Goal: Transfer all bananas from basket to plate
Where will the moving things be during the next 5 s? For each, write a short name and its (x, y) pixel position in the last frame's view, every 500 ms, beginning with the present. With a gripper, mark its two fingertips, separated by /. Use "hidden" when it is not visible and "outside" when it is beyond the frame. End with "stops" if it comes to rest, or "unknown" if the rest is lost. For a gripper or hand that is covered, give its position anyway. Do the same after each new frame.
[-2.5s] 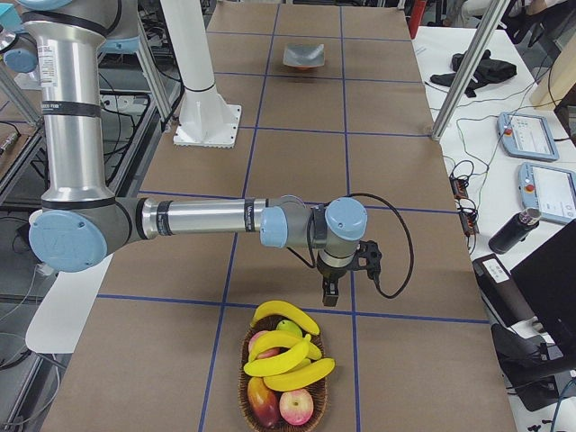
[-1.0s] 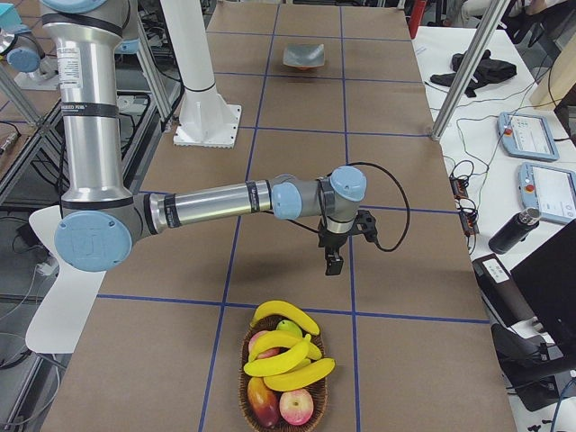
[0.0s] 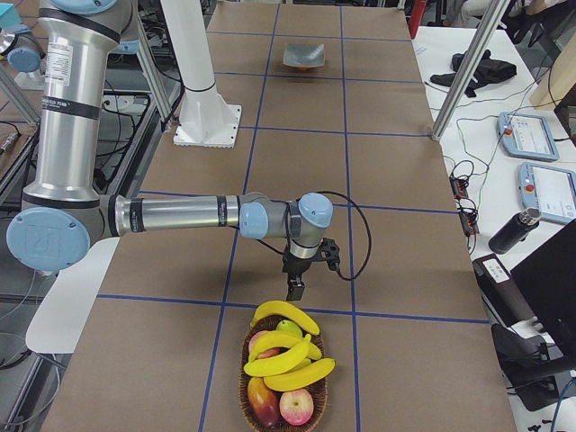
yellow banana: (286, 313) (286, 313) (286, 313) (286, 313) (286, 313) (286, 313) (289, 310) (296, 303) (302, 297) (323, 258) (348, 209)
robot's left gripper: outside outside outside outside outside outside outside outside outside outside outside/(336, 0)
robot's right gripper: (284, 274)/(288, 300) (277, 280)/(282, 305) (275, 285)/(281, 310) (274, 287)/(281, 311) (272, 291)/(279, 315) (271, 296)/(277, 316) (271, 300)/(276, 316) (274, 302)/(277, 314) (281, 294)/(284, 306) (307, 253)/(311, 265) (332, 208)/(338, 217)

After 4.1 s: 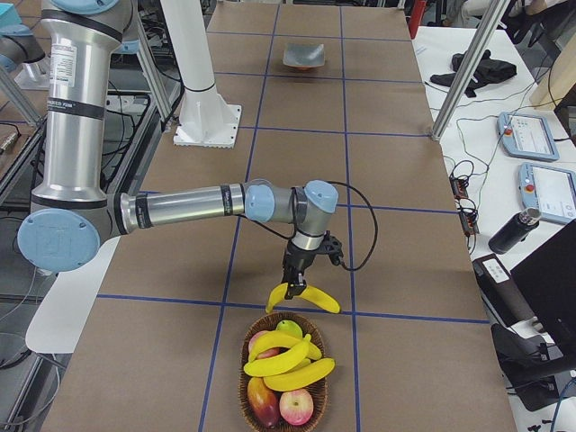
yellow banana: (303, 295) (329, 246) (354, 198) (350, 161) (339, 128) (330, 103) (325, 94) (319, 84) stops
robot's left gripper: outside outside outside/(339, 1) (351, 1)/(348, 8) (359, 14)/(356, 19) (353, 36)/(350, 37) (352, 44)/(349, 43) (349, 62)/(344, 61) (353, 63)/(356, 62) (348, 68)/(357, 65) (338, 71)/(346, 65)
robot's right gripper: (285, 286)/(288, 299) (314, 243)/(318, 254) (336, 196)/(342, 205) (338, 145)/(344, 153) (323, 117)/(329, 124) (311, 101)/(317, 108) (304, 90)/(311, 96) (303, 83)/(309, 89) stops

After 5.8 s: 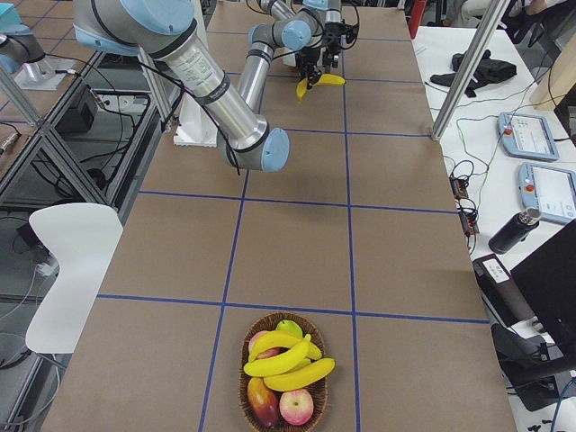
robot's left gripper: (325, 79)/(332, 70) (323, 83)/(331, 74) (323, 83)/(332, 74) (327, 83)/(337, 75) (328, 85)/(338, 77) (328, 86)/(336, 78) (325, 87)/(333, 81) (324, 86)/(331, 79) stops

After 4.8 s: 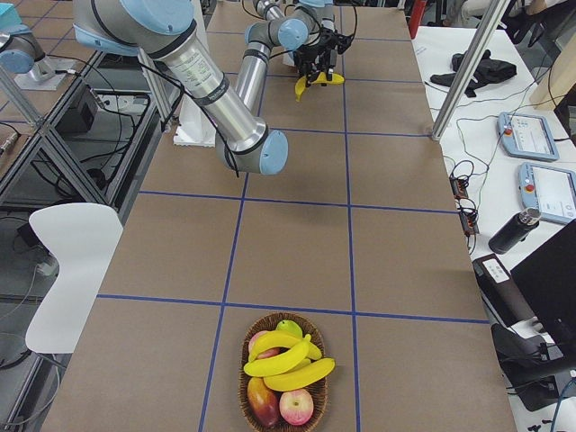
yellow banana: (317, 81) (319, 81) (322, 81) hidden hidden hidden hidden hidden hidden hidden (341, 9)
robot's left gripper: (322, 86)/(328, 82) (322, 86)/(327, 82) (323, 87)/(328, 83) (332, 76)/(337, 73) (330, 53)/(334, 51) (326, 34)/(331, 32) (320, 30)/(325, 29) (325, 29)/(330, 27) (333, 19)/(337, 17) (345, 14)/(347, 13) (342, 12)/(343, 14)
robot's right gripper: (301, 80)/(307, 86) (297, 75)/(309, 88) (300, 74)/(312, 88) (313, 80)/(324, 94) (324, 88)/(333, 102) (326, 92)/(335, 107) stops

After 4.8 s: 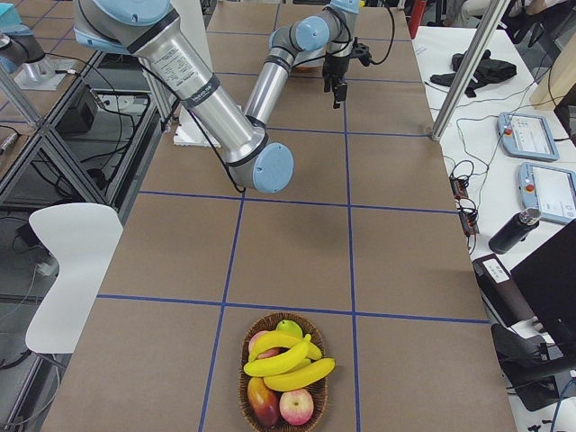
yellow banana: (347, 6) (332, 13) (323, 18) hidden hidden (303, 46) hidden hidden hidden hidden hidden
robot's left gripper: (347, 12)/(348, 13) (331, 15)/(333, 18) (319, 20)/(321, 26) (314, 28)/(315, 36) (306, 38)/(306, 47) (306, 41)/(306, 50) (313, 39)/(312, 48) (318, 38)/(317, 47) (319, 35)/(318, 49) (323, 29)/(322, 49) (337, 16)/(336, 35)
robot's right gripper: (326, 93)/(335, 108) (326, 97)/(335, 112) (326, 98)/(335, 113) (325, 100)/(334, 115) (327, 103)/(334, 120) (330, 107)/(336, 126) (330, 109)/(336, 127) (330, 109)/(336, 128) (330, 111)/(336, 130) (331, 112)/(337, 130) (341, 130)/(348, 149)

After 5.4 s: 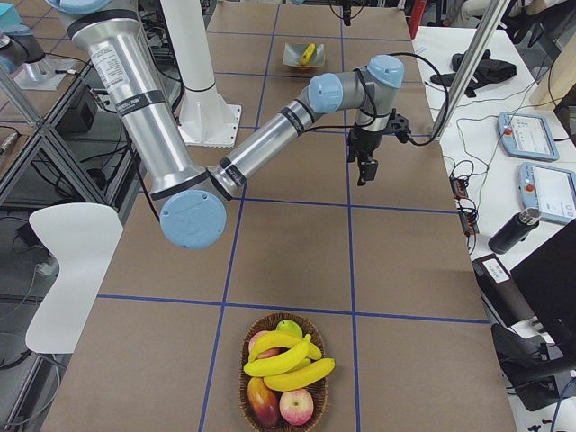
robot's right gripper: (350, 162)/(360, 183) (341, 211)/(353, 238) (313, 267)/(326, 300) (302, 301)/(314, 336) (301, 322)/(317, 356) (297, 330)/(312, 364) (292, 329)/(308, 362) (290, 330)/(305, 362) (292, 331)/(305, 359) (294, 335)/(303, 354) (296, 338)/(303, 352)

